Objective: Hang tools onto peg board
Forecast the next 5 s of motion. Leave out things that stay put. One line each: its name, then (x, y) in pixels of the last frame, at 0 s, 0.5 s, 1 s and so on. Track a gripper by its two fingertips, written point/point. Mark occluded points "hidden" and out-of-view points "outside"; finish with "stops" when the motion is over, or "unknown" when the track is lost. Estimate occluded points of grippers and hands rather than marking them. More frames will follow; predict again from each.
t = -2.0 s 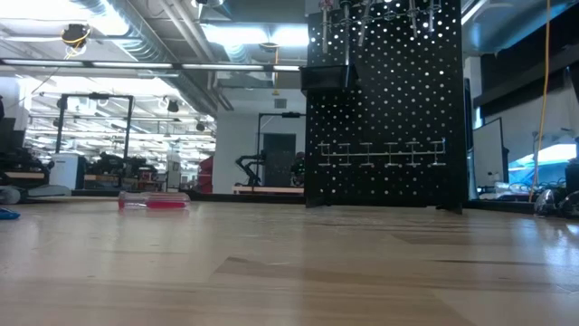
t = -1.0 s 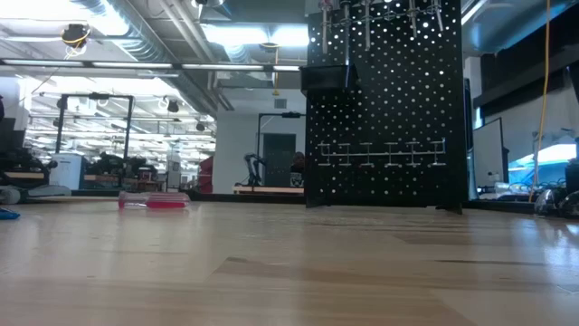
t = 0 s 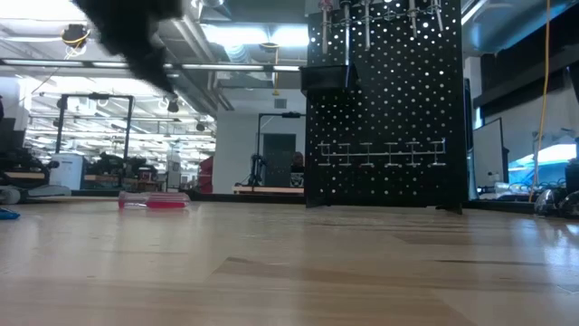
red-handled screwdriver: (122, 200) (122, 200) (122, 200) (122, 200) (122, 200) (133, 169) (191, 60) hidden hidden hidden hidden
robot's left gripper: (180, 92)/(173, 82) (142, 133)/(138, 129) (139, 176)/(137, 178) (135, 203)/(131, 206) (136, 205)/(134, 206) (147, 178)/(146, 177) (215, 57)/(214, 51) outside outside outside outside
robot's right gripper: outside (373, 57)/(373, 57) (374, 61)/(375, 61) (374, 61)/(375, 61) (374, 62)/(375, 62) (371, 58)/(373, 61) outside outside outside outside outside

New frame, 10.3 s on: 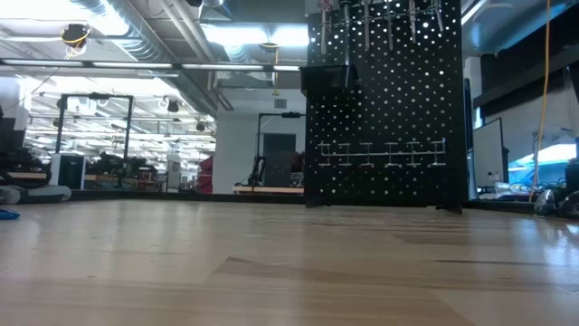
robot's left gripper: outside outside outside outside outside (132, 105)/(126, 85) outside outside outside (68, 169)/(77, 175) (76, 172)/(85, 181)
robot's right gripper: outside outside outside outside outside outside (372, 15)/(373, 17) stops

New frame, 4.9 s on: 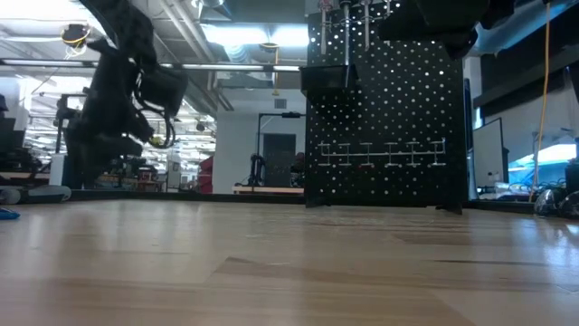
gray-handled nut driver: (22, 194) (22, 194) (24, 195) (26, 195) (34, 195) (72, 185) (177, 122) (244, 96) (264, 31) (265, 8) (282, 6)
robot's left gripper: (78, 169)/(88, 179) (49, 181)/(53, 194) (52, 189)/(55, 199) (57, 191)/(59, 201) (61, 193)/(63, 201) (100, 179)/(102, 185) (171, 130)/(177, 131) (245, 80)/(251, 76) (270, 13)/(269, 3) outside outside
robot's right gripper: (374, 16)/(374, 18) (376, 22)/(376, 24) (378, 27)/(378, 29) (378, 27)/(378, 29) (379, 26)/(379, 28) (379, 27)/(379, 29) (379, 28)/(379, 29) (379, 28)/(379, 29) (374, 25)/(374, 27) outside outside

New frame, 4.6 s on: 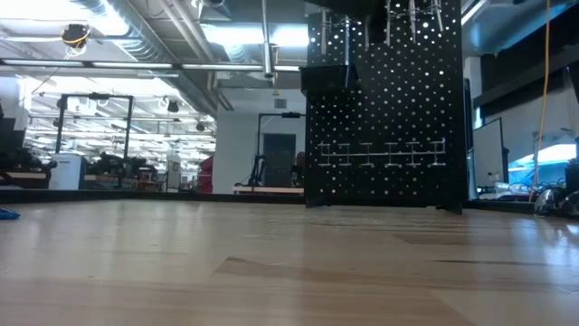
gray-handled nut driver: (265, 5) (284, 6) (303, 7) (322, 7) (386, 25) (436, 49) (438, 65) (418, 60) (436, 68) (430, 72) (433, 88)
robot's left gripper: outside outside outside outside (221, 26)/(209, 5) (218, 56)/(208, 42) (218, 57)/(208, 42) (221, 56)/(212, 42) (216, 63)/(206, 49) (220, 57)/(212, 41) (219, 59)/(210, 44)
robot's right gripper: outside outside outside outside outside (421, 25)/(428, 26) (425, 49)/(432, 48) (400, 49)/(406, 48) (422, 41)/(428, 41) (413, 48)/(419, 49) (415, 64)/(420, 63)

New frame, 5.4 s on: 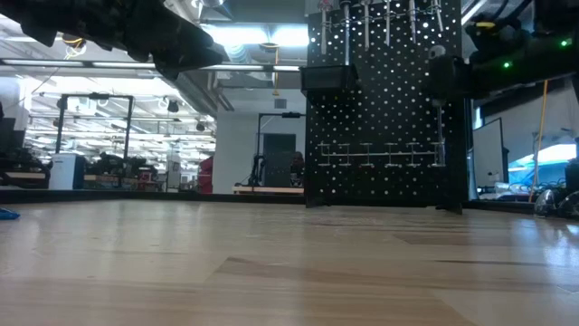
gray-handled nut driver: (439, 104) (437, 109) (437, 122) (437, 135) (437, 140) stops
robot's left gripper: (220, 59)/(211, 44) (221, 55)/(212, 40) (221, 57)/(212, 42) (219, 61)/(210, 46) (219, 62)/(210, 46) (218, 64)/(210, 46) (152, 75)/(121, 53) outside outside outside outside
robot's right gripper: (425, 81)/(431, 82) (423, 84)/(428, 83) (419, 91)/(426, 91) (419, 89)/(427, 89) (410, 73)/(425, 75) outside outside outside stops

